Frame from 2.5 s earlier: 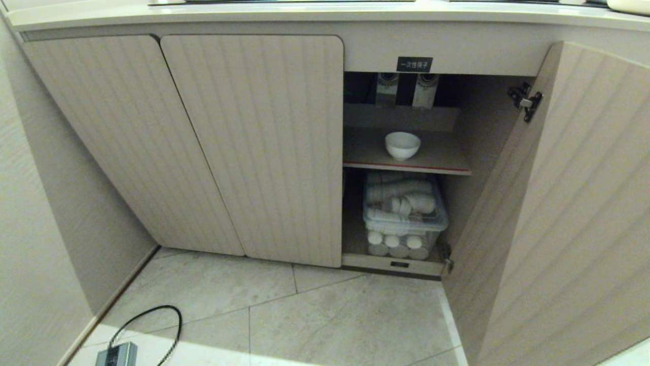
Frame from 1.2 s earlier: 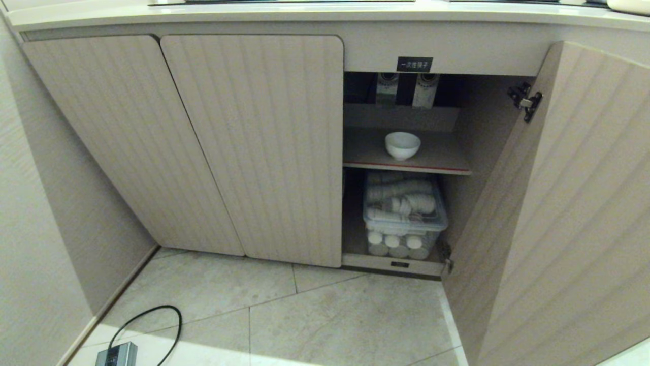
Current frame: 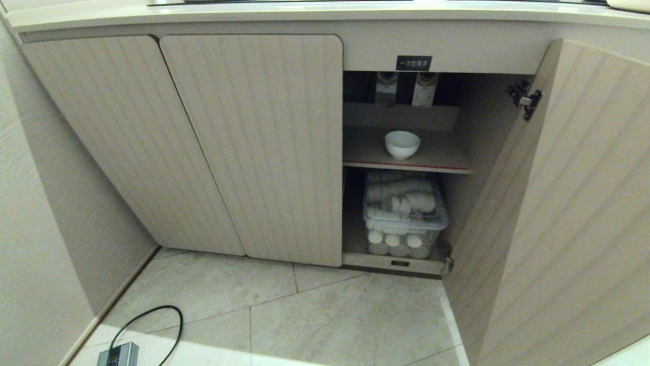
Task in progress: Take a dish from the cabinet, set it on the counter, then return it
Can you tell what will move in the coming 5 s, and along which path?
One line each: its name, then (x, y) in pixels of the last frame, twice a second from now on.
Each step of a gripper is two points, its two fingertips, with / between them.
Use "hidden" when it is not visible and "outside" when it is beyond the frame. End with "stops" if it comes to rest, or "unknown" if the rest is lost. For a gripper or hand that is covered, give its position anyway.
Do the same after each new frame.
white bowl: (402, 144) (420, 143) (432, 142) (433, 141) (433, 143) (436, 151) (443, 168) (449, 179) stops

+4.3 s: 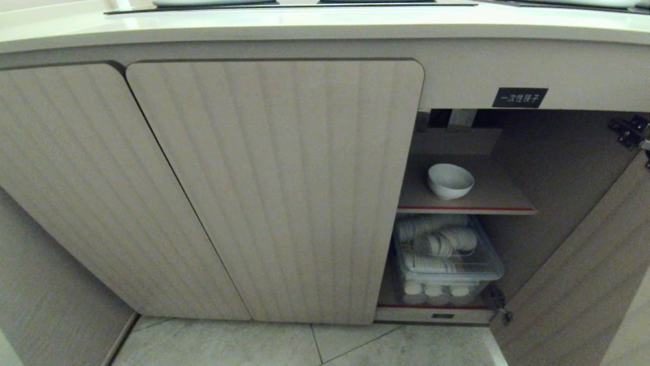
robot's right gripper: outside outside outside outside outside outside (619, 291)/(622, 291) (565, 271)/(567, 270) (529, 260)/(531, 260) (501, 221)/(502, 221) (490, 210)/(492, 210)

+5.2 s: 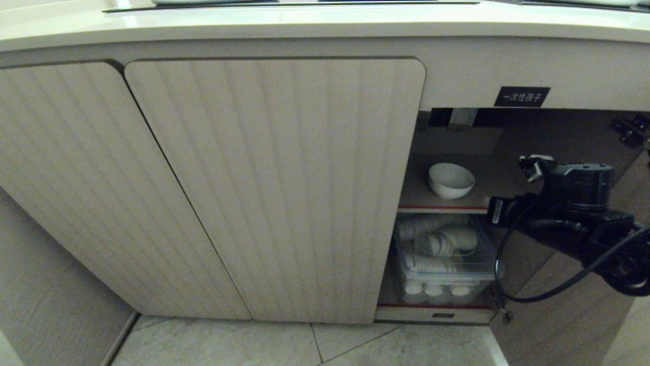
robot's right gripper: (486, 203)/(488, 203) (479, 191)/(481, 191) (475, 189)/(477, 189) (474, 181)/(476, 181) (478, 178)/(479, 178) (482, 179)/(483, 179) (482, 181)/(485, 181) (472, 178)/(499, 181) (467, 178)/(504, 182) (465, 177)/(506, 182) (462, 170)/(504, 173)

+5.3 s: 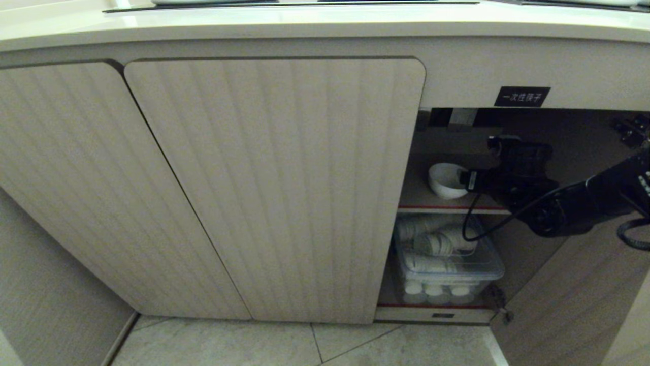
robot's right gripper: (459, 172)/(501, 174) (457, 174)/(499, 176) (455, 173)/(496, 174) (452, 176)/(492, 178) (449, 174)/(488, 176) (449, 178)/(489, 179) (450, 180)/(490, 181) (452, 182)/(492, 183) (450, 180)/(489, 181) stops

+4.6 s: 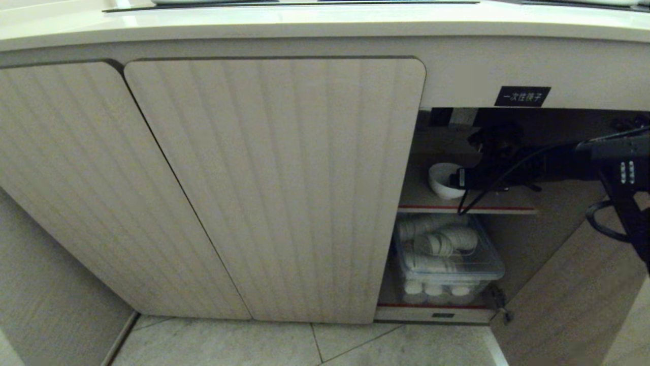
white bowl: (450, 181) (450, 181) (450, 181) (450, 181) (450, 181) (451, 185) (451, 185) (452, 186) (452, 188) (452, 189) (454, 194)
robot's right gripper: (448, 183)/(487, 184) (449, 185)/(487, 186) (450, 187)/(489, 188) (451, 187)/(490, 188) (458, 188)/(483, 188) (469, 188)/(472, 188) (469, 189)/(472, 189) (469, 190)/(472, 191) (469, 194)/(473, 194) (469, 195)/(472, 196) (472, 199)/(475, 200)

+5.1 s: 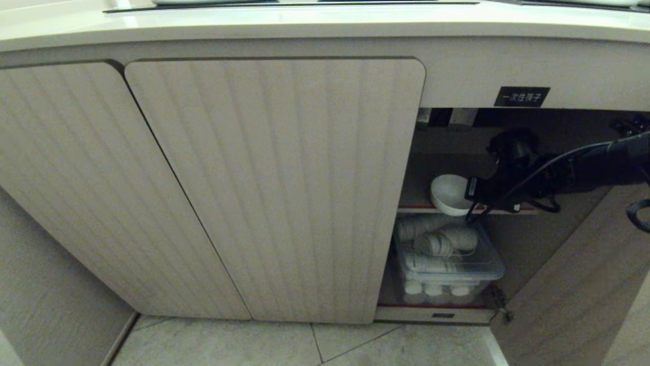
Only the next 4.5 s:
white bowl: (454, 195) (457, 195) (461, 200) (466, 205) (473, 217) (483, 238) (496, 262) (512, 289) (528, 324) (536, 350)
robot's right gripper: (473, 200)/(476, 201) (476, 198)/(479, 199) (480, 205)/(484, 206) (486, 210)/(489, 211) (492, 221)/(496, 223) (503, 243)/(507, 244) (515, 267)/(519, 268) (532, 290)/(536, 291) (545, 318)/(549, 318) (555, 351)/(559, 350)

